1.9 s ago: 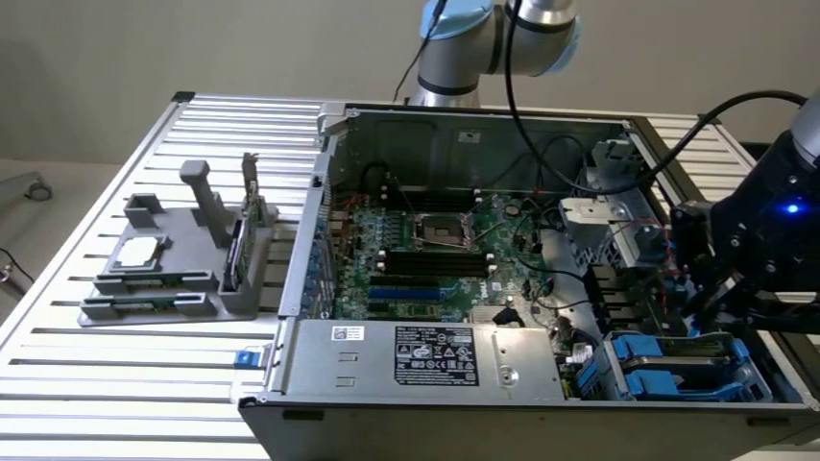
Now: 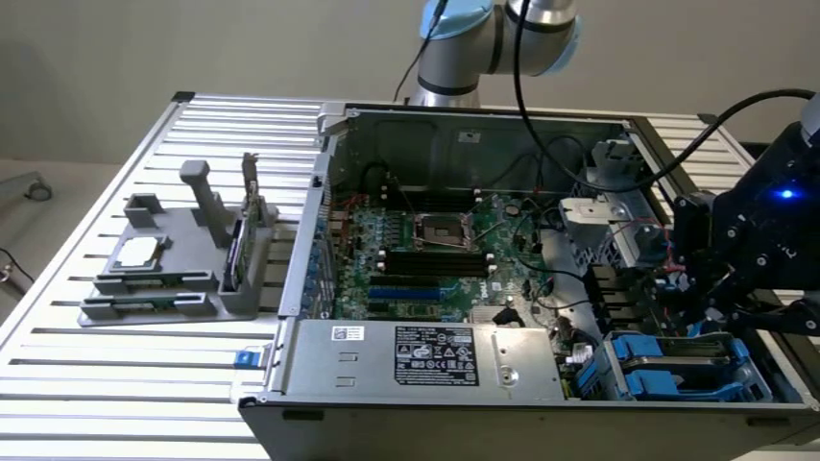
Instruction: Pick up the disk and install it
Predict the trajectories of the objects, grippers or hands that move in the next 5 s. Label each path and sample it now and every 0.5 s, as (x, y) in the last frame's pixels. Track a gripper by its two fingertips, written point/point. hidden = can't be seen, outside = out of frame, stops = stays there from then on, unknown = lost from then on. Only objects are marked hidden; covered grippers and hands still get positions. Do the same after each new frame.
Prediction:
gripper: (689, 315)/(683, 308) (690, 316)/(685, 309) (691, 317)/(686, 310) (692, 319)/(687, 312) (693, 322)/(688, 315) (695, 325)/(690, 318) (697, 329)/(692, 322) (697, 331)/(692, 324) (696, 335)/(692, 328) (696, 338)/(692, 331) (694, 341)/(690, 334)

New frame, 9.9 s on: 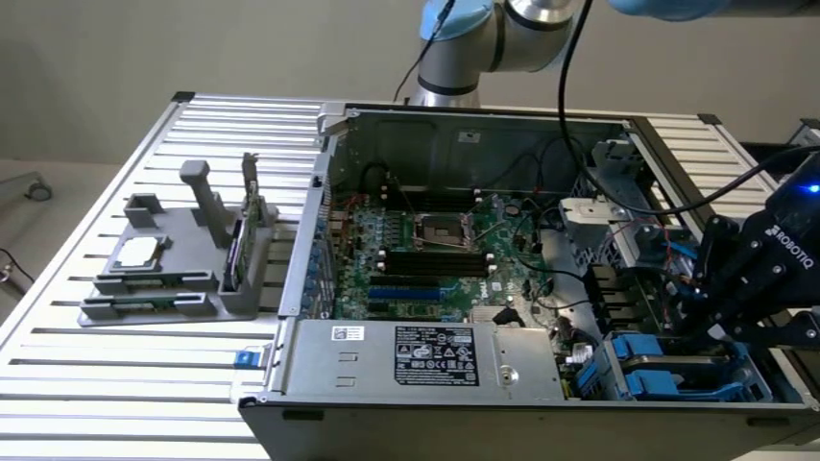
gripper: (692, 341)/(688, 334) (691, 342)/(687, 335) (690, 342)/(685, 334) (697, 352)/(679, 322) (698, 354)/(676, 316) (700, 352)/(677, 313) (705, 335)/(681, 298) (712, 313)/(687, 277) (717, 302)/(691, 266) (712, 302)/(686, 267) (706, 306)/(681, 270)

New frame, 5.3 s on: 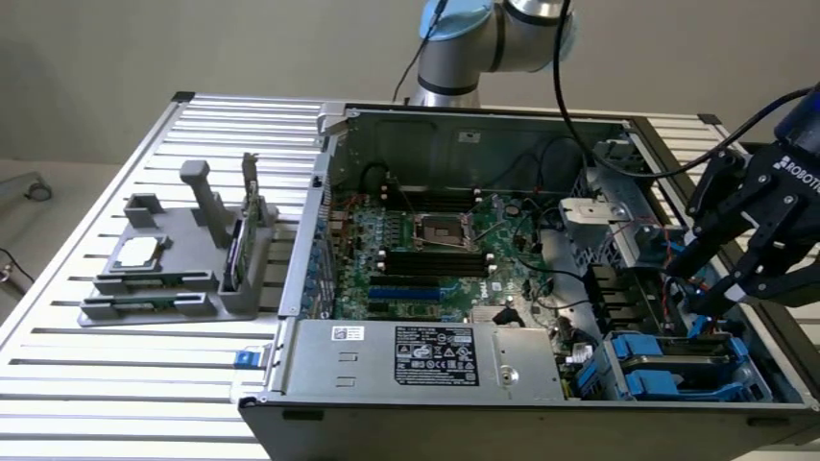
gripper: (706, 309)/(680, 274) (708, 314)/(683, 279) (704, 319)/(679, 283) (702, 322)/(678, 288) (693, 316)/(682, 300) (689, 313)/(685, 308) (688, 316)/(684, 310) (686, 318)/(682, 312) (686, 325)/(682, 319) (685, 331)/(681, 325) (683, 331)/(679, 325)

